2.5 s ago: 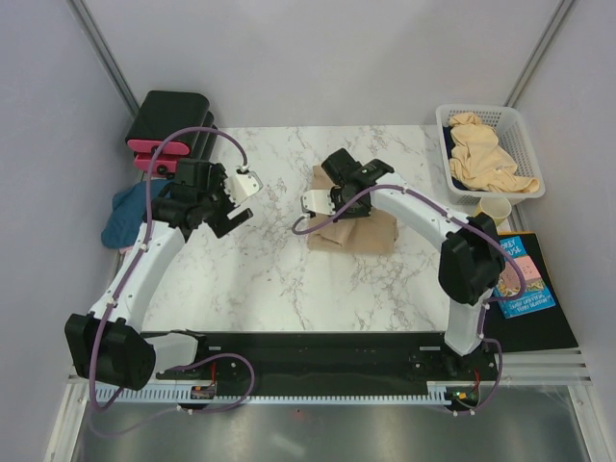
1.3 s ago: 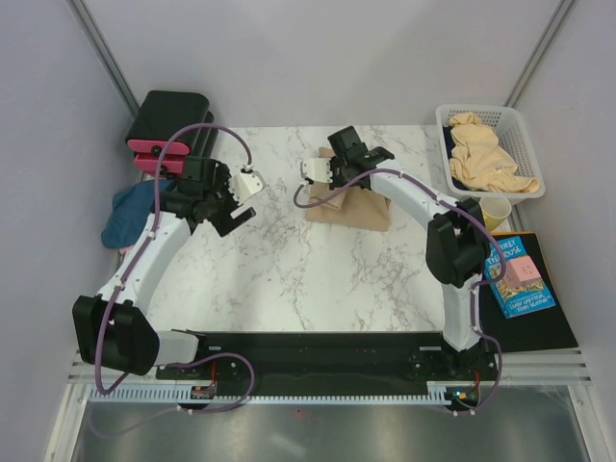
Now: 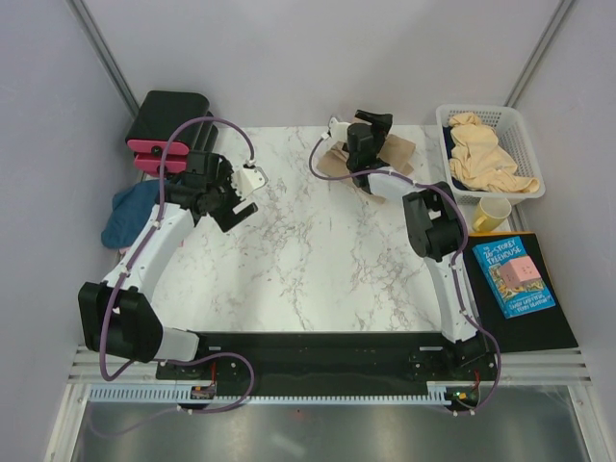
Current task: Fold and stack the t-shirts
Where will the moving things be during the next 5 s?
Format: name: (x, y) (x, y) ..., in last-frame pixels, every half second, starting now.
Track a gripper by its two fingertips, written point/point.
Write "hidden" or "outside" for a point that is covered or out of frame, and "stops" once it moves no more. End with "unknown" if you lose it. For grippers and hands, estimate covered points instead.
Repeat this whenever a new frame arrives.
tan t-shirt: (369, 162) (369, 163) (369, 164) (369, 161) (369, 159) (368, 163) (369, 191) (371, 217) (372, 231) stops
robot's left gripper: (220, 190)/(237, 218) (222, 191)/(239, 219) (222, 191)/(239, 219) (222, 188)/(239, 216) (221, 186)/(239, 214) (221, 186)/(239, 214) (223, 177)/(241, 205) (224, 168)/(241, 197) (228, 165)/(244, 195) (225, 161)/(241, 191) (222, 162)/(239, 192)
robot's right gripper: (380, 137)/(389, 115) (376, 146)/(387, 123) (370, 148)/(383, 128) (359, 200)/(367, 182) (359, 205)/(366, 189) (363, 197)/(363, 197) (371, 229)/(371, 229) (379, 275)/(379, 272) (366, 261)/(364, 236) (362, 253)/(358, 230) (361, 235)/(359, 215)

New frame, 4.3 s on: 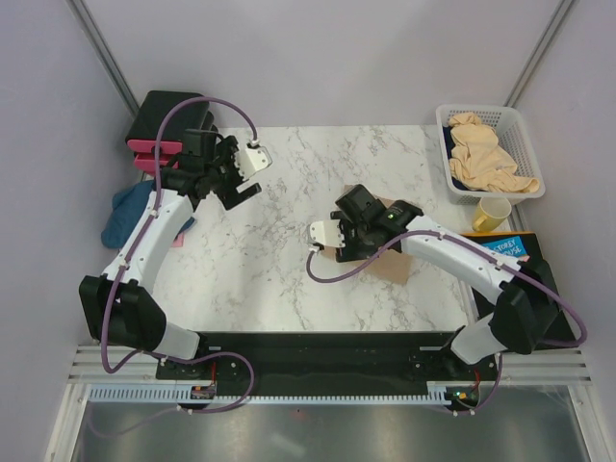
robot's left gripper: (229, 163)/(244, 193) (222, 161)/(239, 191) (222, 162)/(239, 192) (223, 162)/(239, 193) (223, 165)/(240, 195) (223, 165)/(240, 195) (234, 182)/(234, 182) (298, 194)/(298, 194) (351, 188)/(351, 188) (369, 204)/(369, 204) (357, 225)/(357, 225)
robot's right gripper: (360, 249)/(357, 225) (363, 243)/(360, 222) (358, 221)/(357, 202) (350, 206)/(350, 188) (341, 205)/(341, 182) (331, 210)/(334, 188) (365, 187)/(365, 187) (398, 208)/(398, 208) (409, 222)/(409, 222) (400, 217)/(400, 217) (400, 214)/(400, 214)

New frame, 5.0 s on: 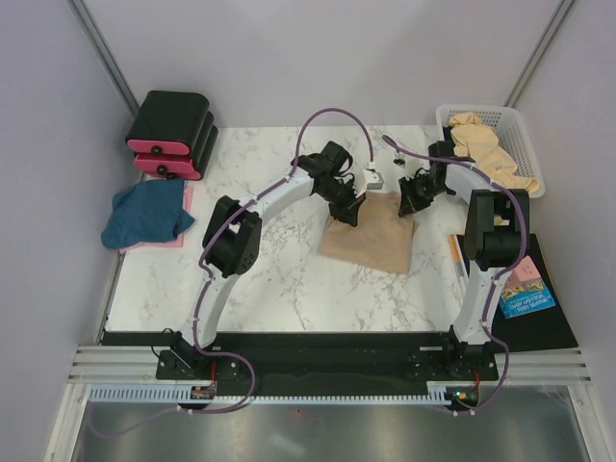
tan t-shirt: (370, 230) (368, 228) (367, 226) (366, 226) (366, 226) (366, 225) (367, 224) (368, 223) (369, 222) (367, 220) (366, 216)
robot's left gripper: (357, 225)/(357, 225) (353, 215)/(353, 215) (341, 204)/(341, 204) (353, 188)/(353, 188) (354, 202)/(354, 202) (344, 191)/(344, 191) (334, 181)/(334, 181) (346, 230)/(337, 261) (364, 247)/(352, 275) (382, 238)/(371, 265) (383, 243)/(377, 257)
robot's right gripper: (400, 214)/(400, 214) (400, 215)/(400, 215) (399, 215)/(399, 215) (398, 216)/(398, 216) (398, 216)/(398, 216) (397, 216)/(397, 216) (394, 213)/(402, 208) (415, 190)/(437, 169) (424, 196)/(447, 174) (425, 188)/(449, 167) (425, 179)/(449, 158)

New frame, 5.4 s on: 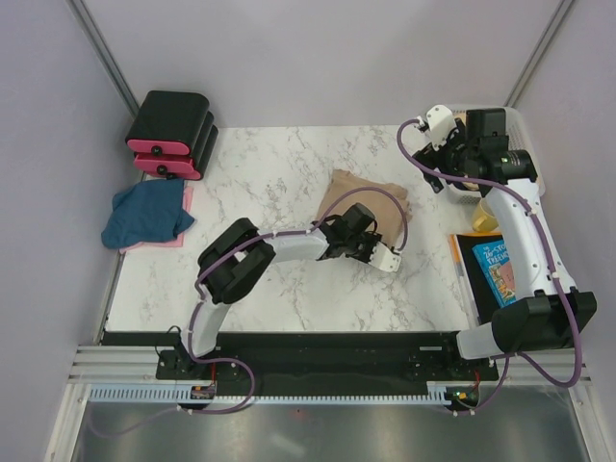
tan t-shirt: (361, 210) (338, 202) (338, 203) (341, 194) (332, 191) (289, 186) (224, 172) (170, 151) (130, 154) (102, 187) (100, 186)
robot's left gripper: (371, 247)/(371, 247) (352, 227)/(346, 256) (334, 215)/(330, 244) (340, 214)/(337, 223) (329, 223)/(329, 223) (291, 182)/(291, 182) (215, 132)/(215, 132) (155, 99)/(155, 100) (131, 114)/(131, 115) (85, 144)/(86, 144) (95, 161)/(95, 161)
robot's right gripper: (425, 177)/(448, 157) (426, 172)/(450, 152) (428, 170)/(453, 149) (429, 169)/(452, 150) (431, 164)/(454, 144) (432, 159)/(456, 140) (432, 158)/(456, 139) (432, 158)/(456, 138) (432, 158)/(456, 138) (430, 158)/(454, 139) (428, 162)/(451, 143)

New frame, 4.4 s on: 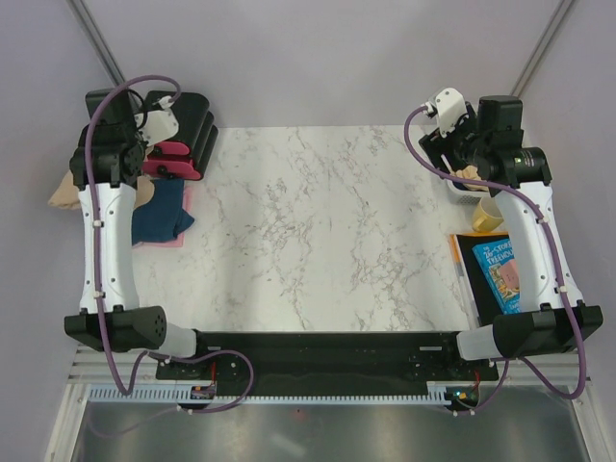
tan t-shirt: (102, 187) (100, 186) (100, 187) (135, 219) (145, 216) (152, 212) (158, 213) (164, 214) stops
robot's left gripper: (95, 139)/(96, 139) (93, 162)/(93, 162) (87, 150)/(87, 150) (151, 222)/(151, 222) (171, 208)/(171, 209) (169, 192)/(169, 192) (179, 199)/(203, 216) (175, 189)/(202, 205) (179, 214)/(179, 214) (164, 187)/(164, 187) (176, 215)/(176, 215)
robot's right gripper: (431, 158)/(454, 139) (428, 160)/(451, 141) (428, 163)/(451, 144) (427, 164)/(450, 145) (426, 163)/(449, 144) (426, 163)/(449, 144) (425, 164)/(449, 143) (424, 164)/(449, 143) (421, 166)/(444, 146) (420, 167)/(443, 147) (416, 163)/(437, 144)

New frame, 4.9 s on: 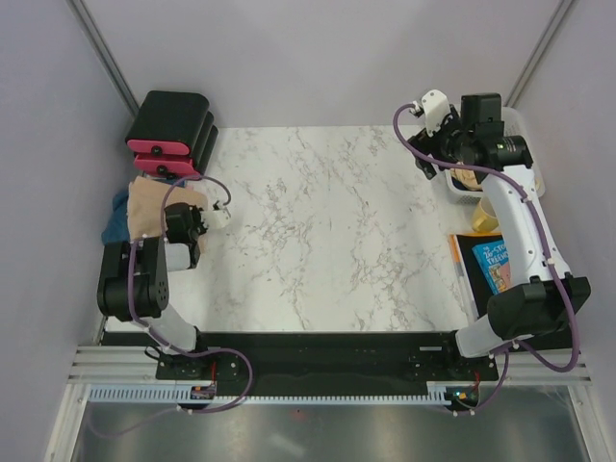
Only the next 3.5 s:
robot's left gripper: (178, 215)/(178, 215) (161, 206)/(161, 206) (139, 204)/(139, 204) (130, 216)/(130, 216) (119, 223)/(119, 223) (126, 239)/(126, 239) (108, 199)/(108, 199) (169, 152)/(199, 175)
robot's right gripper: (417, 163)/(439, 144) (415, 163)/(436, 144) (415, 162)/(437, 143) (415, 161)/(437, 141) (415, 161)/(436, 141) (415, 161)/(436, 140) (415, 161)/(436, 140) (403, 181)/(426, 156)

